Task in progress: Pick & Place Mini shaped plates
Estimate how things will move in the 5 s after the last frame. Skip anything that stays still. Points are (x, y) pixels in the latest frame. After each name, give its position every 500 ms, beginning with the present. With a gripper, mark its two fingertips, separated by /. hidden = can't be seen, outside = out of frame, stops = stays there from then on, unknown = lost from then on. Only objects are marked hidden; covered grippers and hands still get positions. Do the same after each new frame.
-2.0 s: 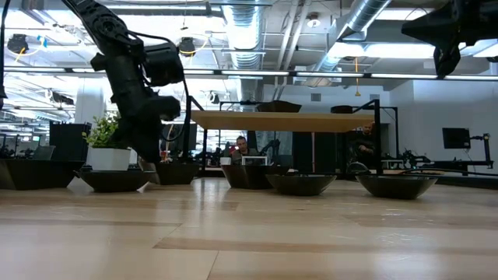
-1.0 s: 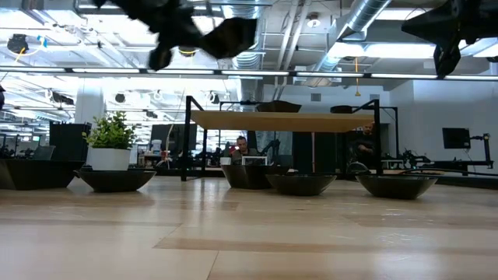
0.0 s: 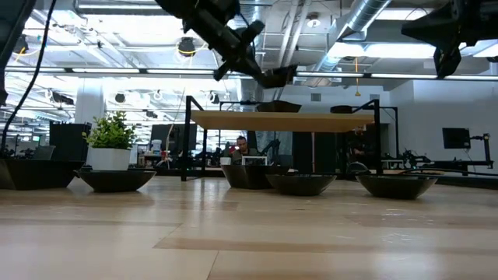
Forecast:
black square bowl: (278, 77) (275, 86) (278, 90) (279, 92) (279, 92) (278, 103) (278, 106) stops
robot's left gripper: (262, 77)/(262, 77) (259, 84)/(259, 84) (266, 92)/(266, 92) (264, 93)/(264, 93) (264, 93)/(264, 93) (264, 93)/(265, 93) (262, 89)/(265, 86) (238, 49)/(241, 40) (163, 65)/(169, 57) (78, 123)/(81, 121) (39, 132)/(42, 131)

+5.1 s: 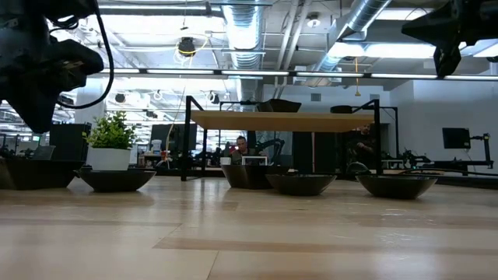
black square bowl: (37, 174) (37, 174) (37, 174) (37, 174) (36, 173) (39, 146) (135, 87) (199, 44) (215, 25) (228, 9) (229, 10)
robot's left gripper: (38, 133)/(42, 132) (26, 147)/(33, 147) (12, 161)/(30, 162) (9, 172)/(24, 172) (12, 171)/(13, 172) (26, 141)/(26, 141) (113, 86)/(113, 86) (216, 46)/(216, 46) (230, 27)/(230, 27) (220, 5)/(220, 5) (220, 7)/(220, 7)
robot's right gripper: (402, 29)/(402, 30) (402, 29)/(402, 30) (402, 29)/(402, 31) (402, 29)/(402, 31) (402, 29)/(402, 30) (402, 29)/(402, 30) (407, 2)/(407, 4) outside outside outside outside

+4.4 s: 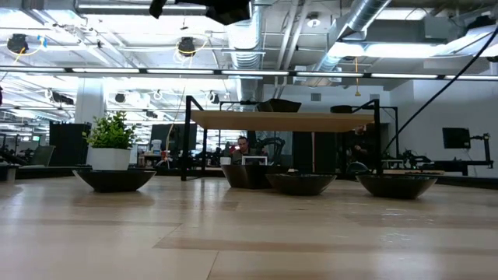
black square bowl: (228, 9) (229, 10) (229, 11) (228, 11) (227, 9) (226, 7) (224, 5) (223, 3) (225, 2) (238, 8) (260, 20)
robot's left gripper: (220, 5)/(220, 5) (220, 7)/(220, 7) (221, 6)/(221, 6) (220, 7)/(220, 7) (221, 6)/(221, 6) (222, 3)/(223, 2) (222, 4)/(224, 2) (224, 8)/outside outside outside (181, 3)/outside
robot's right gripper: outside outside outside outside outside outside outside outside outside outside (281, 16)/(281, 16)

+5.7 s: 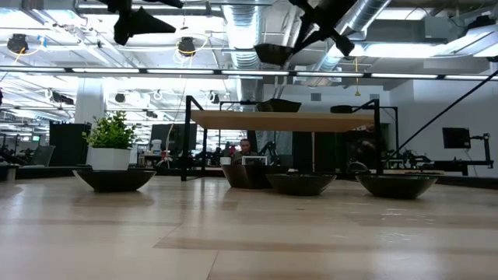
black square bowl: (274, 54) (267, 78) (274, 87) (279, 90) (282, 94) (279, 101) (279, 102) stops
robot's left gripper: (176, 31)/(183, 8) (176, 27)/(180, 12) (151, 10)/outside (146, 8)/outside (146, 8)/outside (146, 8)/outside (146, 8)/outside (146, 8)/outside (145, 10)/outside (144, 13)/outside (143, 14)/outside
robot's right gripper: (294, 52)/(294, 52) (286, 70)/(286, 70) (285, 83)/(285, 83) (297, 88)/(297, 88) (297, 92)/(297, 92) (293, 98)/(293, 98) (292, 97)/(293, 98) (289, 88)/(292, 91) (289, 62)/(292, 66) (317, 42)/(321, 45) (270, 89)/(273, 91)

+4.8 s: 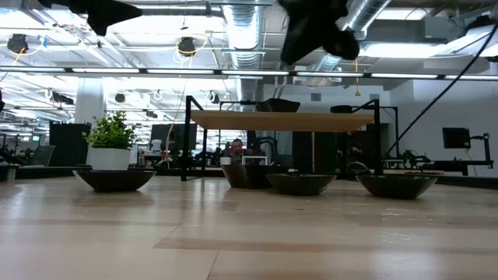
black square bowl: (254, 177) (254, 177) (254, 177) (254, 177) (254, 177) (254, 177) (253, 176) (251, 176) (248, 167) (243, 152) (244, 125)
robot's left gripper: (144, 13)/outside (125, 9)/outside (116, 12)/outside stops
robot's right gripper: (282, 61)/(285, 63) (271, 101)/(274, 103) (268, 111)/(276, 117) (276, 147)/(290, 153) (274, 166)/(286, 170) (273, 165)/(283, 169) (276, 166)/(280, 168) (279, 167)/(279, 168) (273, 162)/(273, 162) (265, 128)/(265, 128) (259, 106)/(259, 106)

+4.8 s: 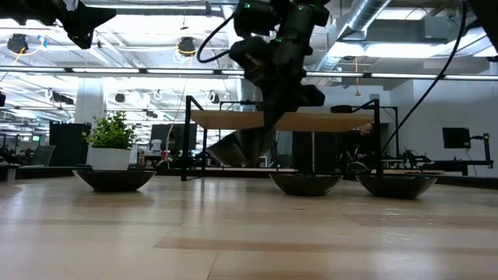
black square bowl: (242, 148) (247, 92) (252, 35) (260, 11) (270, 36) (278, 47) (280, 53) (279, 66) (277, 81) (276, 91) (276, 93)
robot's right gripper: (266, 126)/(266, 126) (259, 53)/(259, 53) outside outside (289, 33)/(289, 33) (299, 44)/(299, 44) (301, 45)/(301, 45) (295, 68)/(295, 68) (293, 81)/(293, 81) (295, 84)/(295, 84) (295, 86)/(295, 86)

